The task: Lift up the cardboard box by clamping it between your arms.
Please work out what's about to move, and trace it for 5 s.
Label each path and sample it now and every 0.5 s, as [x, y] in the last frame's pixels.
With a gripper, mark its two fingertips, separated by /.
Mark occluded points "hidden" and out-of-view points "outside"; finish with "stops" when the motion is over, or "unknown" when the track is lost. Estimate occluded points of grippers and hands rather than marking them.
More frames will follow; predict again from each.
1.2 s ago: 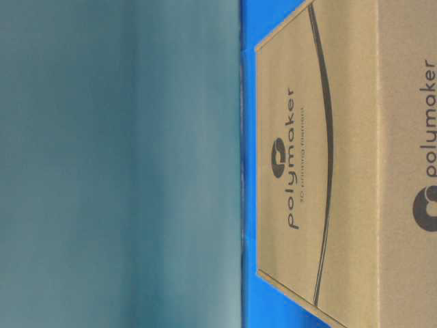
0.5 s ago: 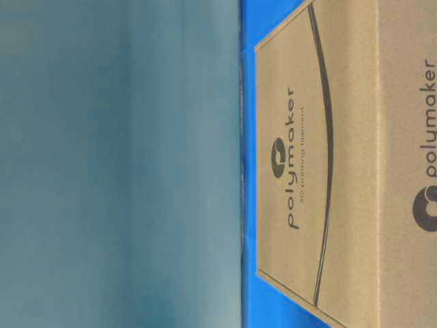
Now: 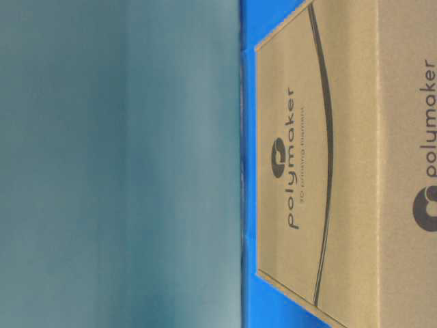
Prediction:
brown Polymaker cardboard box: [355, 162] [355, 162] [355, 161] [355, 159] [347, 166] [240, 166] [111, 164] [32, 159] [22, 157] [43, 160] [123, 160]
left gripper: outside outside [313, 316]/[330, 325] [305, 299]/[324, 314] [288, 305]/[306, 321] outside outside outside outside outside outside
right gripper: outside outside outside [313, 23]/[329, 5] [301, 31]/[317, 12] outside outside outside outside outside outside

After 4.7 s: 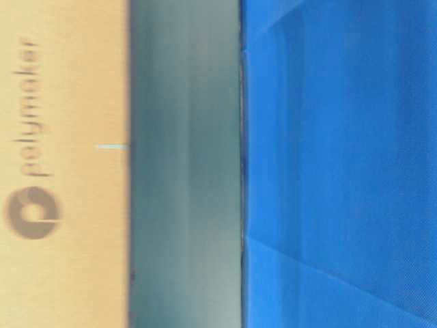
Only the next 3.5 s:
brown Polymaker cardboard box: [53, 161] [174, 159] [269, 159] [335, 159] [351, 161] stops
left gripper: outside [165, 294]/[174, 316] [203, 293]/[215, 313] [258, 291]/[273, 309] [296, 295]/[314, 310] outside outside outside
right gripper: outside [183, 10]/[191, 0] [220, 13]/[231, 0] [273, 18]/[288, 0] [311, 25]/[328, 8] outside outside outside

